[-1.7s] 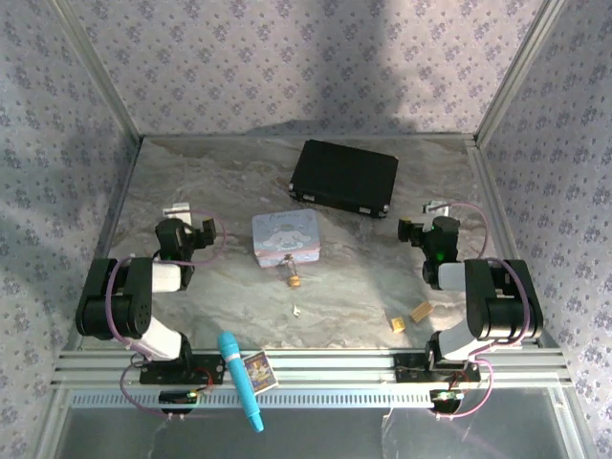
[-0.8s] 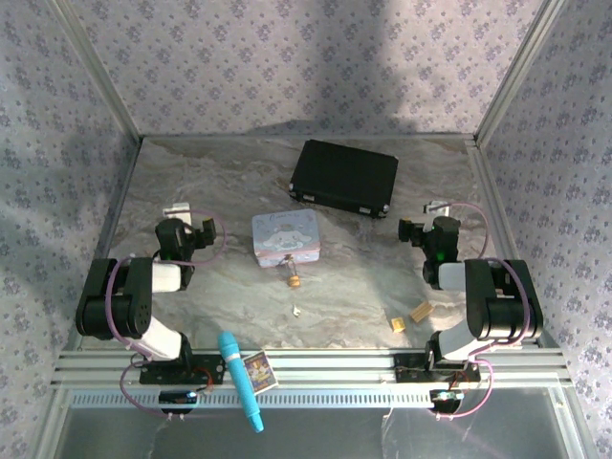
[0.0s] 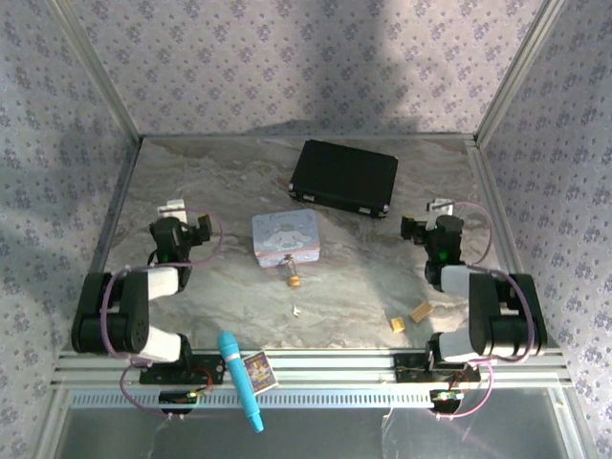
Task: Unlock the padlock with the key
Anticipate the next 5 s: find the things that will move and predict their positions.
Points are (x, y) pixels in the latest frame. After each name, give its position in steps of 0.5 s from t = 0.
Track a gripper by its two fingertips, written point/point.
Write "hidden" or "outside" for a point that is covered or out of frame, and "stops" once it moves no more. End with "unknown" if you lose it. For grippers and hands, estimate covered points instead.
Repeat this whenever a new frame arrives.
robot's left gripper: (167, 221)/(200, 216) (166, 224)/(193, 206) (239, 255)/(262, 242) (257, 270)/(279, 257) (250, 274)/(273, 260) (246, 275)/(270, 260) (252, 272)/(271, 260) (278, 273)/(293, 264) (284, 269)/(298, 260) stops
robot's right gripper: (411, 216)/(444, 218) (407, 196)/(437, 201) (322, 256)/(345, 250) (301, 308)/(315, 302) (294, 315)/(305, 309) (296, 316)/(304, 311) (303, 311)/(303, 311) (311, 298)/(311, 297) (336, 310)/(336, 310) (337, 308)/(348, 302) (335, 308)/(346, 303)

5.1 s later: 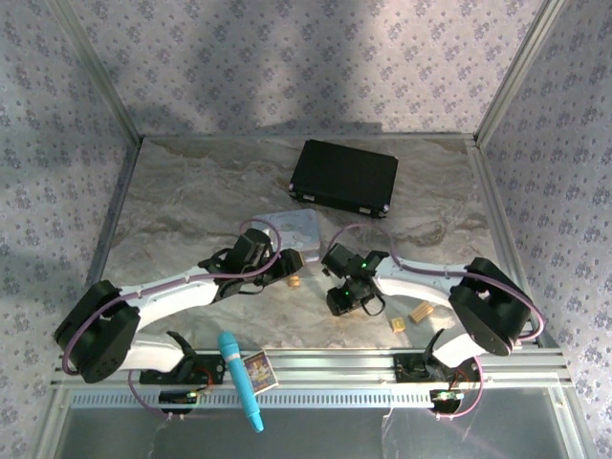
small silver key: hidden hidden hidden (324, 272) (320, 265) (331, 245) (324, 242) (321, 243) (319, 244) (321, 247) (324, 258)
robot's left gripper: (284, 271)/(300, 262) (284, 271)/(300, 263) (298, 264)/(311, 257) (307, 265)/(316, 257) (312, 261)/(314, 259) (312, 255)/(312, 255) (320, 236)/(320, 236) (320, 234)/(320, 234) (319, 234)/(319, 234) (304, 241)/(314, 235) (279, 262)/(297, 257)
robot's right gripper: (336, 309)/(346, 304) (343, 305)/(343, 305) (342, 299)/(342, 298) (330, 275)/(330, 275) (322, 266)/(322, 266) (325, 252)/(341, 256) (325, 234)/(332, 236) (322, 238)/(324, 239) (323, 243)/(323, 243) (324, 245)/(324, 245) (330, 262)/(330, 262)

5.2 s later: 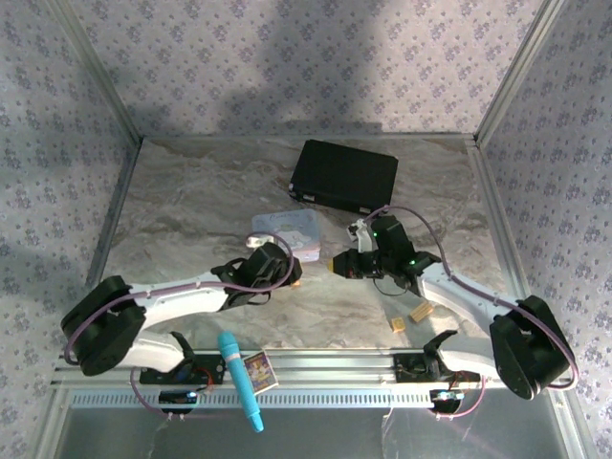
small silver key: (324, 265) (323, 266) (325, 270) (322, 273) (319, 276) (314, 278) (309, 279) stops
robot's left gripper: (279, 271)/(296, 266) (285, 276)/(299, 271) (285, 275)/(295, 271) (291, 273)/(295, 272) (293, 273)/(296, 272) (290, 272)/(293, 270) (291, 269)/(293, 266) stops
robot's right gripper: (330, 266)/(330, 266) (329, 268)/(329, 268) (330, 271)/(330, 271) (331, 275)/(331, 275) (328, 279)/(328, 280) (318, 282)/(318, 282) (310, 283)/(310, 284) (308, 281)/(308, 281) (306, 280)/(306, 280) (313, 285)/(313, 285) (311, 278)/(311, 278)

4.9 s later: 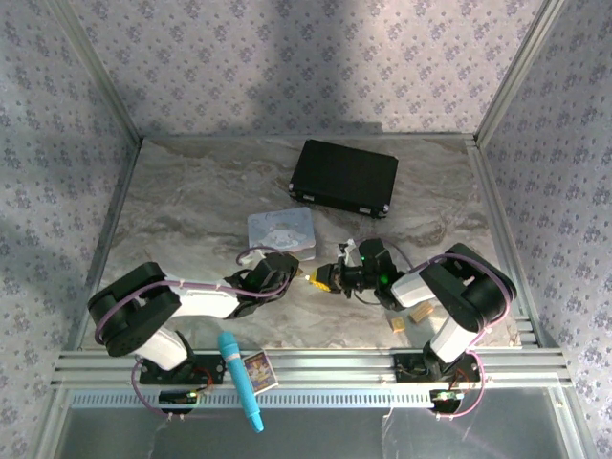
small silver key: (305, 276) (305, 276) (304, 274) (300, 274) (300, 276) (300, 273) (307, 271) (313, 269) (320, 267) (321, 263) (320, 262)
robot's left gripper: (294, 264)/(295, 262) (295, 263)/(296, 261) (293, 263)/(295, 260) (291, 263)/(292, 261) (289, 263)/(290, 261) (289, 262)/(290, 259) (292, 265)/(293, 262) (299, 273)/(302, 267) (294, 275)/(300, 265) (308, 262)/(313, 253) (318, 261)/(319, 259)
robot's right gripper: (311, 278)/(311, 279) (310, 277)/(310, 277) (308, 276)/(308, 276) (305, 276)/(305, 276) (303, 275)/(303, 276) (303, 273)/(303, 273) (304, 268)/(304, 268) (315, 268)/(315, 268) (327, 268)/(327, 268) (325, 261)/(325, 261) (325, 257)/(325, 257)

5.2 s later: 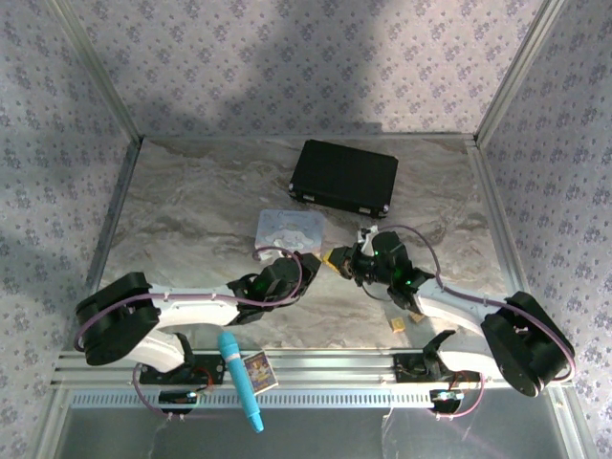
small silver key: (320, 262) (322, 258) (323, 254) (318, 259) (312, 262) (314, 261) (326, 258) (331, 264) (331, 265) (331, 267) (330, 271)
robot's left gripper: (319, 260)/(319, 259) (317, 257)/(317, 257) (318, 249)/(318, 249) (316, 253)/(316, 253) (315, 252)/(315, 252) (292, 238)/(313, 240) (280, 265)/(306, 261) (275, 269)/(302, 264) (281, 268)/(302, 264) (280, 274)/(299, 269) (284, 272)/(297, 268)
robot's right gripper: (325, 257)/(325, 257) (330, 247)/(338, 257) (330, 246)/(332, 246) (320, 256)/(320, 256) (317, 259)/(317, 259) (319, 259)/(320, 259) (332, 261)/(332, 261) (336, 265)/(336, 265) (337, 266)/(337, 266) (337, 266)/(337, 266) (337, 271)/(337, 271)

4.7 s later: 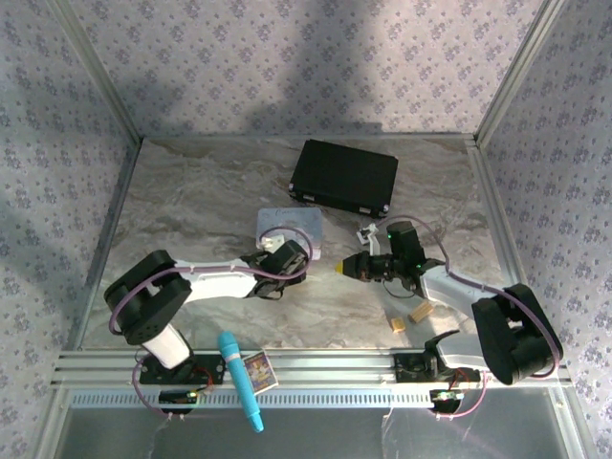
small silver key: (332, 268) (328, 273) (327, 277) (326, 281) (323, 280) (321, 279) (320, 277) stops
brass padlock: hidden hidden hidden (299, 275) (304, 273) (308, 270) stops
robot's left gripper: (281, 273)/(298, 269) (287, 270)/(297, 268) (290, 270)/(303, 269) (293, 270)/(301, 269) (296, 271)/(303, 267) (305, 269)/(310, 263) stops
robot's right gripper: (337, 269)/(337, 269) (335, 274)/(335, 274) (332, 277)/(333, 277) (333, 284)/(333, 284) (328, 285)/(328, 285) (323, 283)/(323, 283) (325, 281)/(326, 281) stops

